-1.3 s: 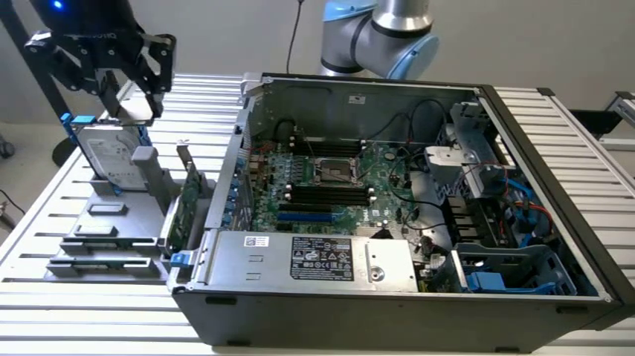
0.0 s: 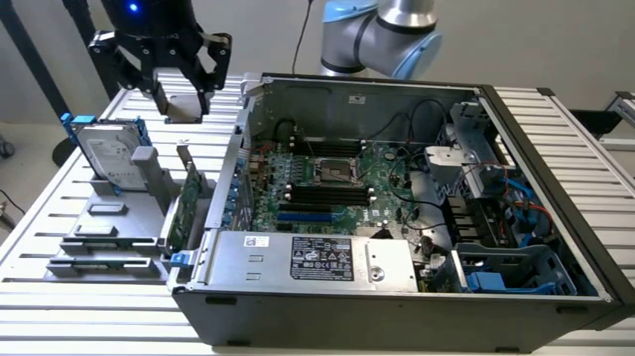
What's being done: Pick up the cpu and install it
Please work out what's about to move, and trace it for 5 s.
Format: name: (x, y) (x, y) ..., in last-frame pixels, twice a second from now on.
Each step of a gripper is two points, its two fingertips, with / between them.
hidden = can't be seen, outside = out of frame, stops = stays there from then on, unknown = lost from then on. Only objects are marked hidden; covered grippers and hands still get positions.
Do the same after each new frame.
square silver CPU: (185, 111) (203, 110) (221, 109) (238, 107) (254, 104) (271, 103) (288, 106) (304, 109) (319, 111) (333, 112) (337, 112)
gripper: (207, 108)/(170, 108) (224, 109)/(188, 109) (242, 108)/(207, 108) (259, 106)/(225, 106) (274, 104)/(240, 103) (289, 103)/(257, 102) (305, 106)/(274, 106) (321, 111)/(290, 111) (335, 113)/(306, 113) (348, 113)/(319, 113) (356, 114)/(329, 114)

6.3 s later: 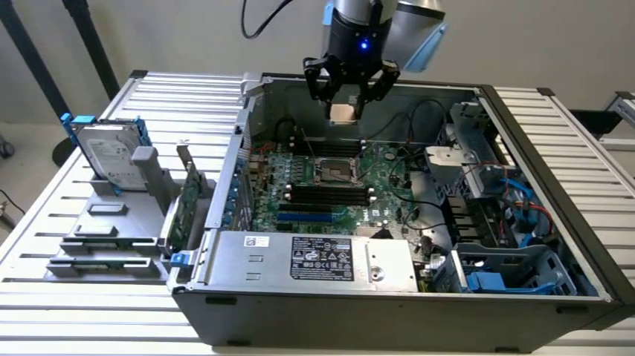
square silver CPU: (342, 115) (342, 115) (341, 118) (341, 123) (340, 126) (340, 128) stops
gripper: (356, 117)/(330, 116) (355, 117)/(329, 117) (355, 120)/(329, 120) (354, 125)/(329, 124) (354, 129)/(329, 128) (354, 131)/(328, 130) stops

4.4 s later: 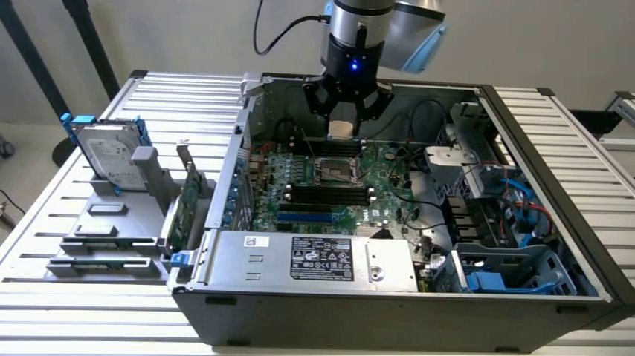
gripper: (354, 134)/(329, 132) (355, 136)/(330, 132) (355, 137)/(331, 132) (356, 139)/(332, 133) (356, 141)/(333, 133) (356, 143)/(334, 134) (356, 145)/(335, 135) (356, 147)/(336, 136) stops

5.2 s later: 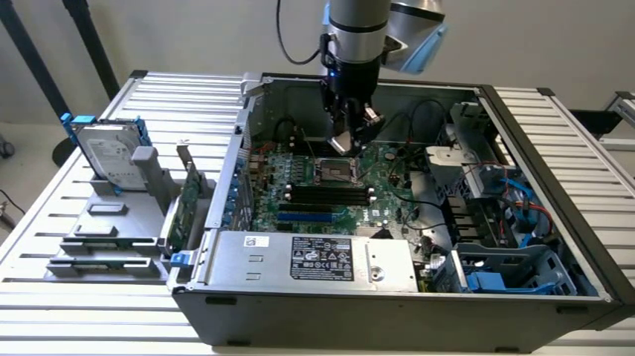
square silver CPU: (342, 142) (343, 143) (343, 144) (343, 144) (343, 145) (343, 146) (343, 147) (342, 150) (340, 154) stops
gripper: (355, 152)/(340, 138) (354, 153)/(341, 138) (353, 154)/(342, 139) (352, 155)/(342, 139) (351, 156)/(343, 140) (349, 158)/(344, 141) (348, 160)/(344, 144) (346, 164)/(342, 147) (343, 166)/(340, 150) stops

